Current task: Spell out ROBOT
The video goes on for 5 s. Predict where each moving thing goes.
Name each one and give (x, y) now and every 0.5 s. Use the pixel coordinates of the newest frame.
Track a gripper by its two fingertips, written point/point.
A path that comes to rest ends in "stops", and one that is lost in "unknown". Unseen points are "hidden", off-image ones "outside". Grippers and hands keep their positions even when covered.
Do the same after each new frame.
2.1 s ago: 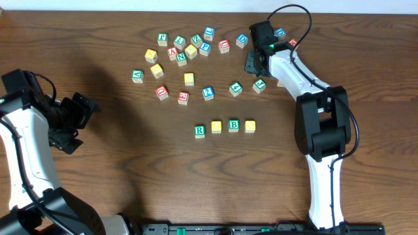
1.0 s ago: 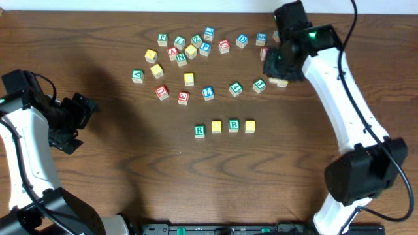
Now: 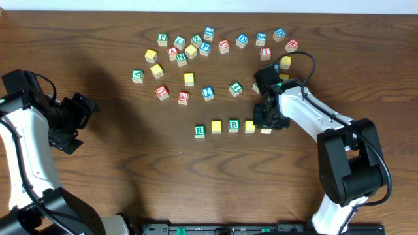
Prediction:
robot's right gripper: (263, 124)/(270, 125) (263, 123)/(272, 123) (262, 121)/(271, 121) (264, 121)/(271, 121) (265, 114)/(271, 114) (266, 110)/(273, 110) (261, 119)/(274, 120) (262, 123)/(275, 124) (263, 127)/(272, 128) (264, 124)/(274, 125) (265, 124)/(271, 124)

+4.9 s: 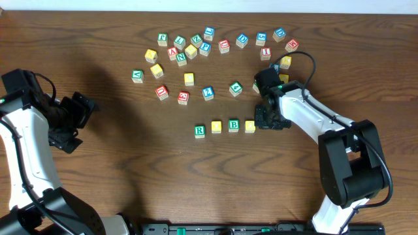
blue T letter block: hidden hidden (274, 127) (281, 136) (279, 129) (272, 120) (271, 115) (267, 114) stops
robot's right gripper: (265, 124)/(271, 124) (264, 127)/(270, 128) (269, 131)/(275, 133) (274, 143)/(279, 146) (273, 129)/(277, 133) (264, 123)/(266, 128) (274, 109)/(277, 128) (276, 115)/(284, 133) (268, 101)/(285, 113) (263, 107)/(279, 114) (263, 108)/(277, 114)

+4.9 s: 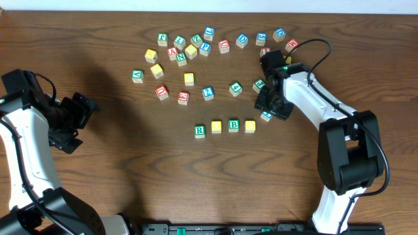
blue T letter block: (267, 114) (266, 115) (266, 117) (266, 118) (266, 119) (266, 118) (266, 120) (265, 125) stops
robot's right gripper: (263, 108)/(277, 114) (264, 112)/(274, 116) (263, 115)/(272, 118) (260, 126)/(269, 128) (260, 119)/(272, 122) (263, 117)/(271, 119) (263, 124)/(271, 125) (261, 127)/(270, 128) (259, 127)/(270, 128) (259, 126)/(274, 127) (255, 116)/(275, 118)

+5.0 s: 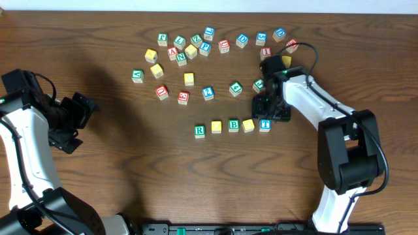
blue T letter block: (265, 125) (265, 125) (265, 125) (265, 125) (265, 125) (265, 125) (265, 125) (265, 125) (262, 125) (260, 124) (254, 126)
robot's left gripper: (82, 140)/(98, 111) (82, 140)/(99, 110) (104, 122)/(125, 99) (140, 113)/(166, 100) (160, 126)/(167, 123) (169, 128)/(170, 128) (169, 128)/(170, 128) (169, 132)/(170, 132) (177, 132)/(178, 132) (186, 133)/(187, 133) (191, 132)/(192, 132)
robot's right gripper: (255, 116)/(275, 118) (279, 98)/(298, 104) (291, 101)/(316, 110) (288, 100)/(312, 108) (282, 117)/(290, 119) (277, 120)/(281, 120) (283, 119)/(283, 119) (273, 123)/(273, 123) (270, 123)/(270, 123) (267, 120)/(267, 120) (260, 122)/(260, 122)

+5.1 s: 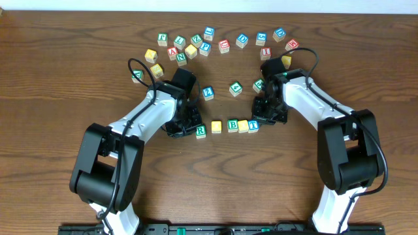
blue T letter block: (253, 126) (250, 127) (245, 128) (244, 128) (243, 128) stops
green B letter block: (233, 125) (230, 125) (225, 126) (225, 126) (223, 126) stops
yellow O letter block: (243, 126) (240, 127) (235, 127) (234, 127) (233, 127) stops
robot's left gripper: (192, 132)/(193, 132) (194, 128)/(195, 128) (194, 128)/(195, 128) (194, 128)/(195, 127) (195, 128)/(196, 128) (193, 127)/(194, 127) (182, 129)/(182, 128) (191, 149)/(192, 149) (191, 144)/(192, 143) (197, 143)/(198, 143) (200, 140)/(201, 140)
robot's right gripper: (260, 122)/(260, 122) (256, 123)/(256, 123) (251, 124)/(251, 124) (251, 124)/(251, 124) (250, 125)/(250, 125) stops

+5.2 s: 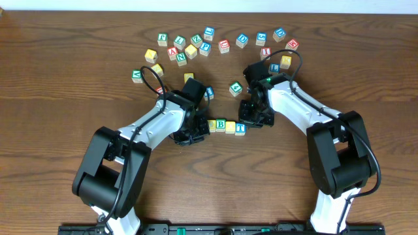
robot's left gripper: (200, 140)/(201, 140) (200, 138)/(201, 138) (201, 137)/(202, 137) (200, 134)/(201, 133) (149, 118)/(150, 117) (128, 123)/(129, 123) stops
robot's right gripper: (247, 124)/(247, 125) (247, 124)/(247, 125) (248, 124)/(249, 124) (257, 128)/(257, 128) (241, 134)/(241, 134) (232, 136)/(232, 136) (230, 136)/(230, 136) (230, 135)/(230, 135) (230, 136)/(230, 136) (235, 142)/(235, 142) (240, 140)/(240, 140)

